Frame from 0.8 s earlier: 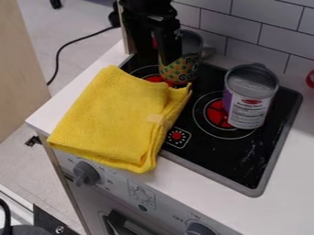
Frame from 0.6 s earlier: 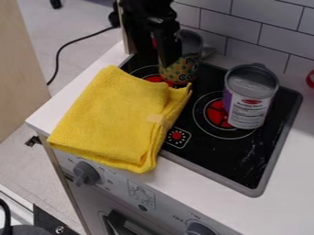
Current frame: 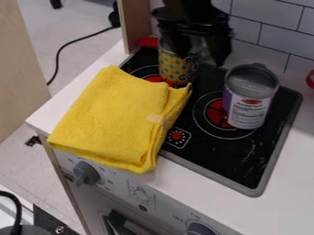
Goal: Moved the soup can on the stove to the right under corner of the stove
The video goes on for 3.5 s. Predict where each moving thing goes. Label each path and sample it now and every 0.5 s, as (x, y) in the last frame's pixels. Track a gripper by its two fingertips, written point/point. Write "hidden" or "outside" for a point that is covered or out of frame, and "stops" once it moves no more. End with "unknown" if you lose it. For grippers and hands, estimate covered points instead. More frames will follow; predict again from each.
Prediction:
purple and white soup can: (250, 97) (250, 97) (250, 97) (250, 98) (243, 107) (234, 119) (239, 146) (245, 159)
black robot gripper: (183, 57)/(219, 66) (219, 48)/(258, 56) (237, 54)/(279, 61) (244, 67)/(288, 73) (232, 80)/(277, 87) (216, 95)/(262, 103) (220, 124)/(269, 134) (226, 132)/(278, 143)

